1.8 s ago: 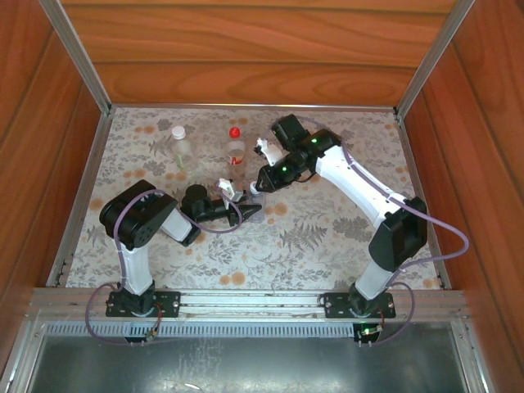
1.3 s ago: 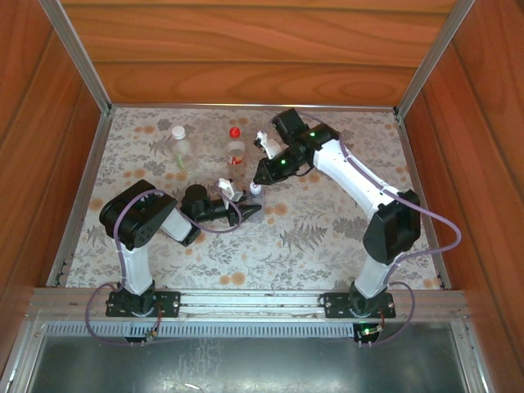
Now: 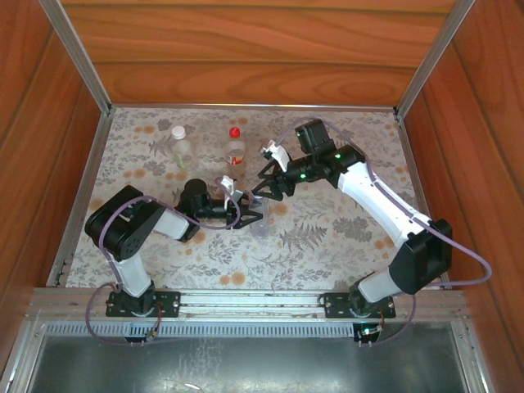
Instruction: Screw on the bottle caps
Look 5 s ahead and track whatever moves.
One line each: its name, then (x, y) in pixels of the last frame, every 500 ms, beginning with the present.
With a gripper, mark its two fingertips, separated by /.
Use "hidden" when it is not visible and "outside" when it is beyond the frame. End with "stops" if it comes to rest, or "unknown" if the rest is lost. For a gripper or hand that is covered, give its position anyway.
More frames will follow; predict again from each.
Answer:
bluish clear plastic bottle: (260, 218) (259, 218) (258, 201) (258, 195) (259, 195) (260, 195) (258, 201) stops
small white bottle cap: (258, 196) (258, 195) (264, 184) (268, 179) (271, 178) (273, 178) (267, 184) (266, 187) (269, 189) (272, 191) (273, 186)
robot's left gripper: (261, 205)/(262, 216) (261, 206)/(262, 217) (259, 195)/(263, 206) (262, 182)/(272, 194) (263, 180)/(274, 196) (259, 181)/(271, 206) (269, 195)/(270, 214) (269, 189)/(273, 201) (268, 178)/(276, 188) (271, 192)/(274, 203) (275, 203)/(275, 215)
robot's right gripper: (254, 192)/(260, 177) (254, 195)/(257, 188) (256, 184)/(260, 179) (270, 174)/(278, 175) (271, 173)/(280, 173) (268, 174)/(275, 171) (263, 188)/(266, 182) (264, 179)/(269, 174) (277, 174)/(285, 174) (273, 178)/(283, 168) (266, 193)/(269, 185)

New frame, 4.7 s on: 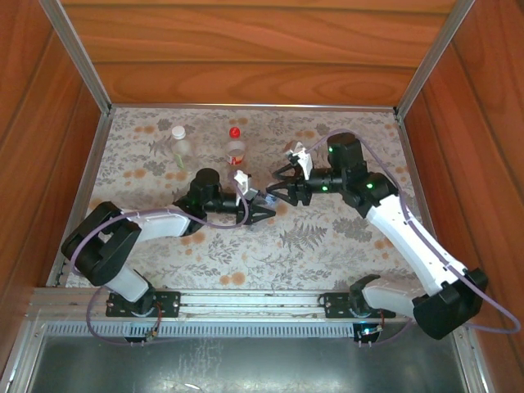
bluish clear plastic bottle: (260, 205) (262, 199) (264, 193) (269, 189) (284, 176) (289, 169) (292, 168) stops
small white bottle cap: (273, 192) (274, 184) (276, 178) (278, 178) hidden hidden hidden hidden (297, 149) stops
robot's left gripper: (274, 202)/(275, 213) (275, 201)/(275, 212) (271, 183)/(277, 194) (259, 178)/(274, 202) (239, 190)/(257, 214) (239, 191)/(257, 214) (240, 189)/(257, 212) (227, 177)/(248, 198) (151, 165)/(184, 170) (132, 181)/(162, 180) (135, 176)/(163, 175)
robot's right gripper: (268, 190)/(274, 177) (266, 192)/(269, 185) (266, 176)/(272, 172) (273, 177)/(280, 173) (286, 153)/(293, 150) (287, 147)/(295, 143) (285, 149)/(296, 143) (288, 144)/(310, 136) (327, 156)/(356, 155) (344, 173)/(372, 177) (336, 174)/(362, 176)

